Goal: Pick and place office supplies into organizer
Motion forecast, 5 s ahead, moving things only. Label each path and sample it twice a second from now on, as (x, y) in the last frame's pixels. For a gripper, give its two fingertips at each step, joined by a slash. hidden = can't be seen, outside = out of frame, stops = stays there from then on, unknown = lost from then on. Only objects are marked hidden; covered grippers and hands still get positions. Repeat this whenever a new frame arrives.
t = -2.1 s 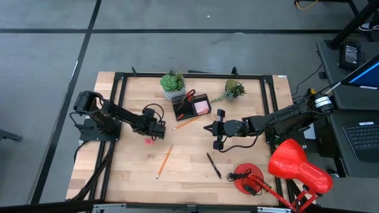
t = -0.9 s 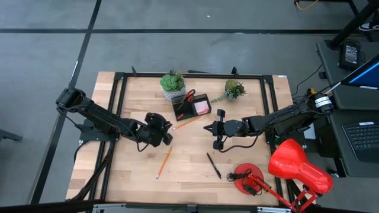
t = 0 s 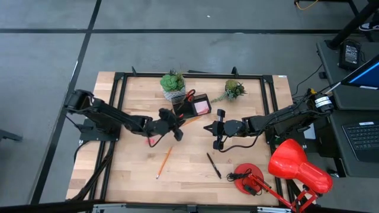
robot's left gripper: (184, 118)/(185, 120) (190, 114)/(192, 116) (185, 111)/(187, 112) (182, 113)/(184, 114) (181, 112)/(183, 113) (181, 111)/(185, 113) (186, 117)/(189, 120) (171, 120)/(171, 120) (166, 131)/(166, 131) (165, 137)/(165, 137) (164, 140)/(164, 140)
robot's right gripper: (204, 128)/(204, 128) (204, 128)/(204, 128) (204, 128)/(204, 128) (205, 129)/(205, 128) (205, 129)/(205, 128) (205, 129)/(205, 128) (205, 129)/(205, 128) (202, 130)/(202, 129) (206, 139)/(206, 139) (209, 151)/(209, 151) (212, 156)/(213, 156)

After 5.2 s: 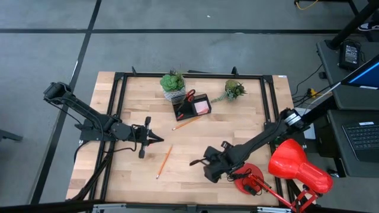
black pen: hidden hidden hidden hidden hidden hidden hidden hidden (197, 151) (190, 149) (185, 145)
robot's left gripper: (164, 140)/(164, 140) (164, 140)/(164, 140) (164, 140)/(164, 140) (164, 140)/(164, 140) (164, 140)/(164, 141) (163, 140)/(163, 141) (163, 140)/(163, 141) (163, 140)/(163, 140) (164, 141)/(164, 141) (166, 140)/(166, 141) (171, 139)/(170, 146)
robot's right gripper: (214, 162)/(214, 161) (211, 162)/(212, 160) (210, 164)/(213, 159) (211, 165)/(214, 160) (212, 165)/(215, 160) (214, 163)/(217, 159) (215, 161)/(215, 161) (207, 158)/(207, 157) (200, 153)/(200, 152) (191, 152)/(191, 151) (185, 145)/(185, 144)

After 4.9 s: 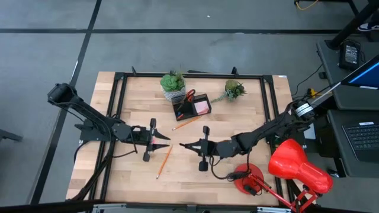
black pen: (185, 146) (183, 143) (182, 141) (182, 141) (181, 140) (180, 131) (179, 111) (180, 102) (181, 103) stops
robot's left gripper: (170, 140)/(170, 145) (175, 136)/(174, 143) (182, 138)/(181, 145) (184, 138)/(182, 144) (183, 140)/(183, 141) (183, 132)/(183, 133) (179, 107)/(179, 108) (179, 94)/(180, 95) (183, 96)/(183, 97) (183, 97)/(184, 100) (183, 96)/(185, 100)
robot's right gripper: (186, 147)/(186, 146) (182, 143)/(182, 143) (182, 142)/(182, 141) (182, 142)/(182, 141) (182, 141)/(182, 141) (184, 140)/(185, 133) (192, 133)/(193, 131) (198, 124)/(198, 124) stops

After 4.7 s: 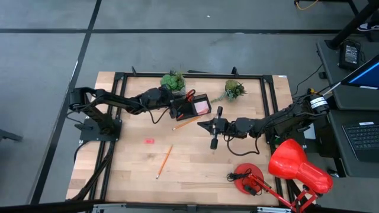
robot's left gripper: (183, 97)/(184, 100) (183, 103)/(183, 107) (172, 124)/(172, 124) (167, 142)/(167, 142) (166, 159)/(166, 159) (164, 163)/(165, 165) (166, 156)/(168, 160) (163, 156)/(166, 160) (160, 157)/(164, 161) stops
robot's right gripper: (197, 124)/(197, 123) (197, 124)/(197, 123) (197, 123)/(197, 123) (198, 126)/(198, 126) (198, 132)/(198, 132) (199, 137)/(199, 136) stops

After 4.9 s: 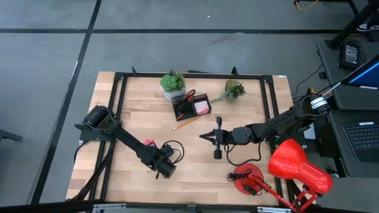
orange pencil: (165, 162) (165, 160) (168, 154) (174, 135) (178, 118) (179, 104) (179, 97) (181, 95) (183, 98) (183, 99) (184, 101)
robot's left gripper: (162, 159)/(162, 159) (163, 158)/(163, 159) (165, 152)/(165, 153) (173, 132)/(173, 132) (179, 118)/(179, 118) (180, 103)/(181, 104) (179, 93)/(179, 93) (183, 93)/(183, 93) (184, 96)/(184, 97) stops
robot's right gripper: (200, 137)/(200, 137) (200, 137)/(200, 137) (200, 137)/(200, 137) (200, 137)/(200, 137) (200, 137)/(200, 137) (199, 135)/(199, 135) (198, 125)/(198, 125) stops

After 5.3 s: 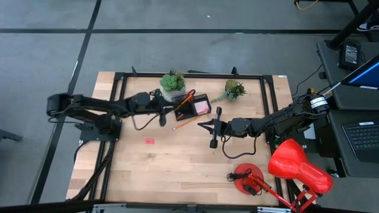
pink eraser: (150, 141) (150, 141) hidden hidden hidden hidden hidden hidden hidden (162, 134) (167, 135)
robot's left gripper: (177, 104)/(177, 107) (166, 120)/(167, 124) (153, 139)/(153, 143) (145, 142)/(145, 147) (146, 142)/(146, 148) (148, 138)/(148, 144) (148, 140)/(148, 145) (149, 140)/(148, 145) (149, 141)/(149, 144) (152, 141)/(152, 143) (164, 137)/(164, 139)
robot's right gripper: (198, 124)/(198, 124) (198, 121)/(198, 121) (198, 123)/(198, 122) (198, 131)/(198, 131) stops

